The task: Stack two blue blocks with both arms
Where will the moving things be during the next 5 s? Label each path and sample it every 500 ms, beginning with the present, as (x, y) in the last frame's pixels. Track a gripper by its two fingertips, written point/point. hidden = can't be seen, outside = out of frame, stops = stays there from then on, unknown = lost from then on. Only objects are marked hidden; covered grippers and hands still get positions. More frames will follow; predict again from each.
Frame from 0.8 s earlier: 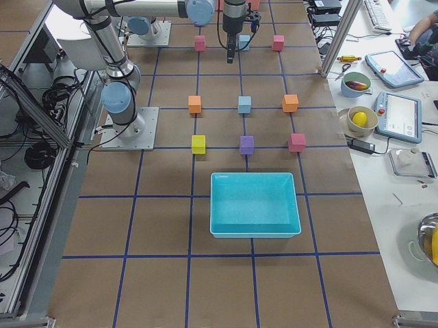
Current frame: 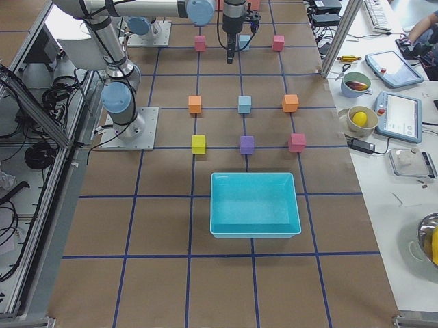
light blue block: (244, 105) (244, 105) (244, 105) (244, 105) (244, 105) (244, 105) (244, 101) (243, 97) (241, 91) (228, 80) (218, 71)
left gripper: (230, 63)/(230, 56) (232, 67)/(233, 61) (235, 72)/(235, 65) (237, 77)/(238, 70) (250, 96)/(252, 88) (246, 106)/(247, 98) (244, 104)/(246, 97) (243, 99)/(245, 93) (240, 94)/(242, 89) (227, 82)/(229, 77) (218, 73)/(220, 67)
right gripper: outside outside outside outside (244, 32)/(244, 27) (244, 40)/(244, 34) (245, 41)/(245, 36) stops

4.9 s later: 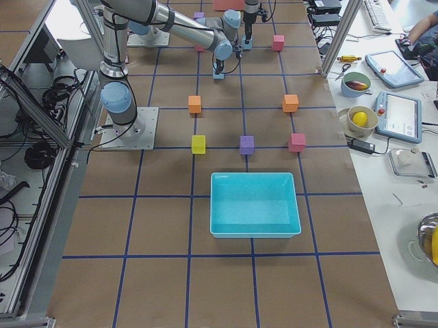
light blue block: (246, 42) hidden hidden hidden hidden (219, 50) (219, 55) (218, 60) stops
left gripper: (218, 73)/(219, 68) (221, 71)/(223, 66) (224, 70)/(226, 64) (228, 69)/(230, 62) (232, 70)/(234, 63) (236, 71)/(237, 64) (235, 68)/(236, 61) (233, 65)/(234, 58) stops
right gripper: (247, 44)/(246, 39) (243, 41)/(243, 36) (239, 38)/(239, 33) (234, 38)/(234, 33) (226, 45)/(226, 40) (220, 52)/(220, 46) (219, 57)/(219, 51) (218, 63)/(218, 56) (221, 49)/(221, 43) (224, 26)/(224, 20) outside

